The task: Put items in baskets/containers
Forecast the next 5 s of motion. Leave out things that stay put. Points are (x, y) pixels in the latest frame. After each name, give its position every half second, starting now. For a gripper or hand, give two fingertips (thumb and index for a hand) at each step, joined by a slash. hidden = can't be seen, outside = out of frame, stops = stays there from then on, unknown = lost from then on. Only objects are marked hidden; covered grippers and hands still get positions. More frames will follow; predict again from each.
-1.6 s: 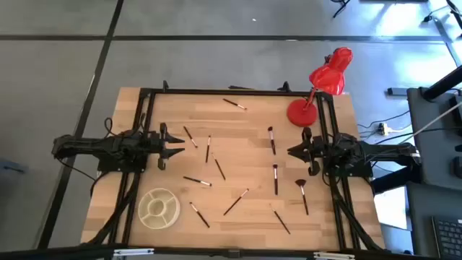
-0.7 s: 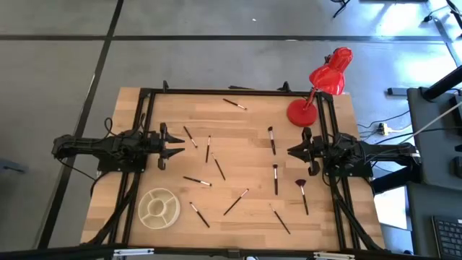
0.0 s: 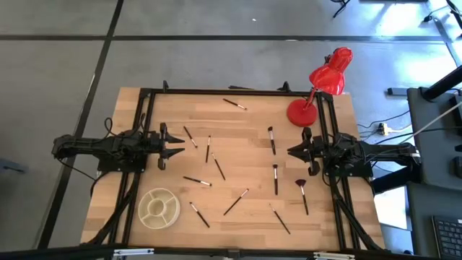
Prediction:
human hand: outside outside outside outside outside outside (231, 244)/(219, 247) (221, 245)/(209, 244) (210, 238)/(200, 234) (204, 233)/(195, 227) outside
robot's left gripper: (185, 142)/(185, 149) (185, 140)/(185, 147) (184, 136)/(185, 143) (179, 126)/(181, 132) (194, 112)/(197, 118) (230, 107)/(231, 113) (246, 107)/(245, 113) (251, 106)/(250, 111) (244, 94)/(245, 99) (235, 100)/(234, 105) (232, 103)/(232, 104)
robot's right gripper: (287, 154)/(286, 152) (286, 152)/(286, 149) (287, 151)/(287, 149) (295, 120)/(296, 119) (293, 114)/(295, 112) (285, 123)/(286, 121) stops

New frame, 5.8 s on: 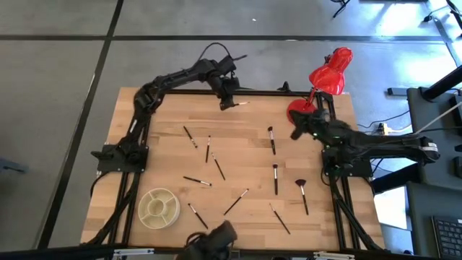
thin black makeup brush: (237, 105) (229, 116) (221, 128) (212, 135) (196, 149) (173, 183) (162, 204) (166, 201) stops
robot's left gripper: (234, 106)/(234, 107) (227, 122)/(227, 123) (219, 134)/(219, 135) (213, 139)/(213, 140) (183, 132)/(185, 136) (185, 128)/(187, 132) (180, 138)/(182, 141) (182, 140)/(184, 143) (186, 138)/(188, 141) (187, 142)/(189, 146) (190, 145)/(192, 151)
robot's right gripper: (284, 114)/(286, 113) (254, 127)/(257, 123) (224, 129)/(226, 123) (210, 132)/(211, 131) (195, 146)/(195, 145) (167, 184)/(166, 183) (160, 205)/(159, 204) (164, 202)/(163, 201) (163, 203)/(161, 196) (173, 186)/(171, 176) (193, 172)/(193, 163)

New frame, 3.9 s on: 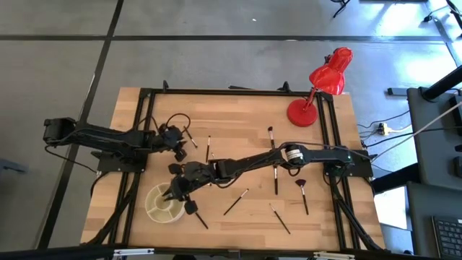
thin black makeup brush: (191, 136) (191, 136) (191, 136) (191, 136) hidden hidden hidden hidden hidden (176, 162) (171, 188)
robot's left gripper: (185, 139)/(187, 142) (187, 140)/(189, 144) (189, 147)/(191, 151) (195, 142)/(197, 149) (198, 140)/(197, 148) (197, 145)/(193, 151) (195, 147)/(194, 148) (200, 136)/(200, 136) (195, 133)/(195, 133) (182, 156)/(182, 157) (177, 178)/(177, 178)
robot's right gripper: (164, 202)/(162, 198) (167, 190)/(165, 179) (189, 176)/(189, 168) (217, 144)/(219, 136) (246, 143)/(247, 135) (252, 149)/(253, 142) (251, 154)/(253, 148) (248, 155)/(250, 148) (244, 139)/(246, 132) (244, 126)/(247, 119) (241, 114)/(245, 108)

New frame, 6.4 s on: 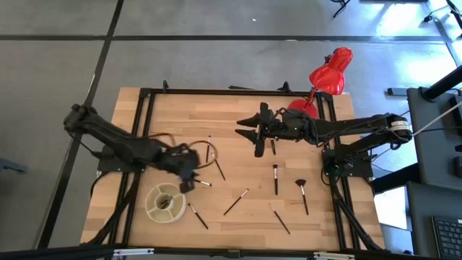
thin black makeup brush: (197, 181) hidden hidden hidden (170, 179) (168, 196) (165, 200) stops
robot's left gripper: (198, 168)/(199, 175) (211, 182)/(210, 188) (211, 182)/(211, 184) (206, 165)/(206, 165) (179, 170)/(179, 171) (176, 190)/(177, 190) (177, 179)/(178, 183) (181, 156)/(184, 161) (192, 130)/(196, 132) (209, 134)/(213, 135) (208, 137)/(209, 138)
robot's right gripper: (235, 130)/(237, 123) (238, 129)/(240, 121) (237, 131)/(240, 124) (237, 132)/(240, 124) (237, 134)/(239, 127) (237, 136)/(240, 129) (237, 136)/(240, 129) (237, 136)/(240, 128) (239, 143)/(241, 137) stops

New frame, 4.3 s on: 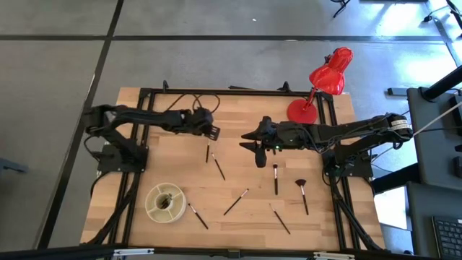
thin black makeup brush: (208, 149) (208, 149) (201, 154) (184, 166) (174, 184) (171, 193) (170, 196) (170, 197) (170, 197) hidden hidden
robot's left gripper: (209, 128)/(213, 130) (208, 135)/(212, 137) (208, 138)/(209, 138) (190, 146)/(190, 146) (178, 174)/(178, 174) (180, 187)/(180, 187) (178, 186)/(179, 191) (176, 187)/(177, 195) (170, 178)/(171, 185) (180, 171)/(182, 179) (184, 185)/(187, 192)

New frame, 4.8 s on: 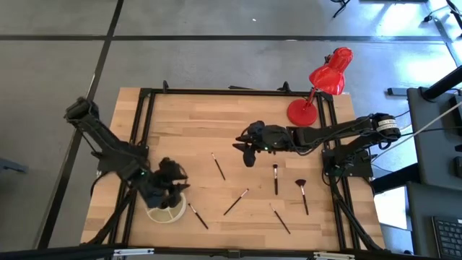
thin black makeup brush: (218, 166) (218, 166) (218, 166) (218, 166) (218, 166) (212, 168) (202, 171) (192, 174) (183, 184) (173, 194) (167, 200)
robot's left gripper: (188, 178)/(190, 185) (183, 179)/(185, 185) (198, 158)/(199, 163) (210, 146)/(213, 149) (210, 154)/(215, 154) (207, 154)/(209, 154) (208, 144)/(208, 144) (198, 154)/(198, 154) (175, 184)/(175, 184) (173, 190)/(173, 190) (172, 189)/(172, 194)
robot's right gripper: (233, 146)/(235, 140) (231, 143)/(234, 137) (235, 146)/(237, 140) (247, 142)/(250, 135) stops

